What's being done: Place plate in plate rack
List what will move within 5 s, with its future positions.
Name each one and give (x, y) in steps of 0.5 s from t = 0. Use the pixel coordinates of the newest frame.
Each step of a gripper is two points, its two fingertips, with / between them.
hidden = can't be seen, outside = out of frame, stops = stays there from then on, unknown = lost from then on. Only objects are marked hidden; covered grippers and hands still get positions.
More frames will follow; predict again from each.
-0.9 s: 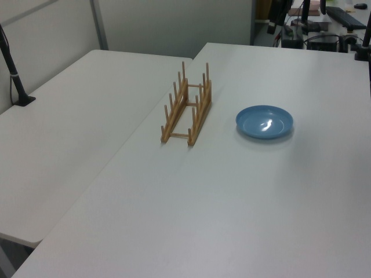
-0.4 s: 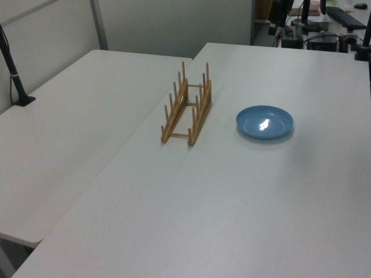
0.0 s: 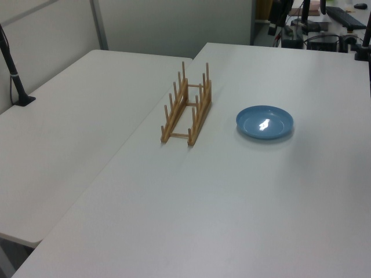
blue plate: (265, 122) (265, 122) (265, 122) (265, 122) (265, 122) (264, 123) (258, 121) (248, 103) (238, 71) (226, 46) (215, 39)
gripper: (280, 27)/(271, 35) (283, 29)/(275, 37) (283, 36)/(282, 48) (283, 65)/(281, 76) (275, 95)/(270, 106) (272, 108)/(265, 118) (268, 115)/(267, 116) (260, 98)/(260, 98) (248, 64)/(248, 64) (234, 26)/(234, 26) (229, 21)/(229, 21)

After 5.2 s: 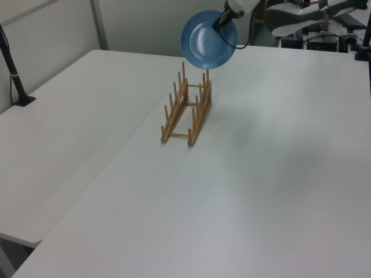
blue plate: (209, 39) (207, 37) (205, 30) (200, 36) (195, 47) (191, 55) (186, 62) (194, 65) stops
gripper: (225, 22)/(225, 22) (221, 18)/(221, 18) (217, 8)/(217, 8) (211, 13)/(211, 13) (204, 25)/(204, 25) (200, 33)/(200, 33) (200, 36)/(195, 40) (204, 27)/(189, 40) (213, 11)/(190, 17) (245, 16)/(220, 18) (287, 25)/(262, 29)

